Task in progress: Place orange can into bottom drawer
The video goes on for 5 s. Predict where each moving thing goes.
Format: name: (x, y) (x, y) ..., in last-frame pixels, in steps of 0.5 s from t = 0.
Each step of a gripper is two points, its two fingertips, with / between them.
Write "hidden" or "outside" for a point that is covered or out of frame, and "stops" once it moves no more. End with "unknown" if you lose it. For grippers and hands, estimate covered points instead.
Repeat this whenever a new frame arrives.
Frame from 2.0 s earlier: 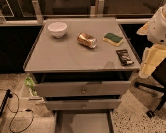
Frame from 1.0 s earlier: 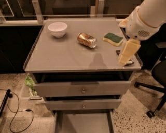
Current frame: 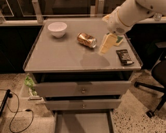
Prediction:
orange soda can: (87, 41) (87, 41) (87, 41) (87, 41) (87, 41) (86, 41) (84, 42) (84, 42) (84, 42) (87, 45) (94, 52)
robot gripper: (101, 54)/(101, 47) (94, 49)/(95, 41) (89, 46)/(91, 38) (86, 49)/(88, 40) (84, 51)/(88, 39) (83, 52)/(88, 38) (84, 49)/(88, 39) (85, 48)/(88, 39) (85, 47)/(87, 38) (90, 52)/(92, 42) (98, 60)/(101, 46)

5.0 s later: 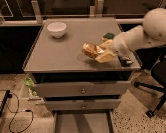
orange soda can: (94, 52) (110, 65) (118, 78) (116, 77) (112, 88) (108, 102) (106, 110) (105, 111) (102, 115) (98, 119) (96, 120)
robot gripper: (98, 60)/(101, 46) (112, 74)/(115, 58) (121, 88)/(122, 70) (119, 87)/(120, 70) (115, 98)/(116, 81) (111, 111)/(112, 96) (108, 119)/(109, 105) (107, 120)/(109, 106) (104, 123)/(106, 110) (100, 127)/(102, 114) (98, 128)/(100, 116)

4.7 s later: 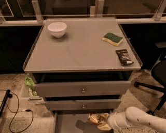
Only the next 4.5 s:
orange soda can: (96, 119) (95, 121) (95, 122) (93, 124) (91, 126) (91, 125) (90, 123) (89, 124) (89, 124) (89, 125)
robot gripper: (99, 127)/(101, 115) (97, 128)/(99, 116) (96, 129)/(98, 118) (95, 131)/(97, 120) (93, 132)/(95, 122) (92, 131)/(94, 121) (91, 130)/(93, 120) (90, 130)/(93, 120) (90, 131)/(93, 121) (90, 131)/(93, 121)

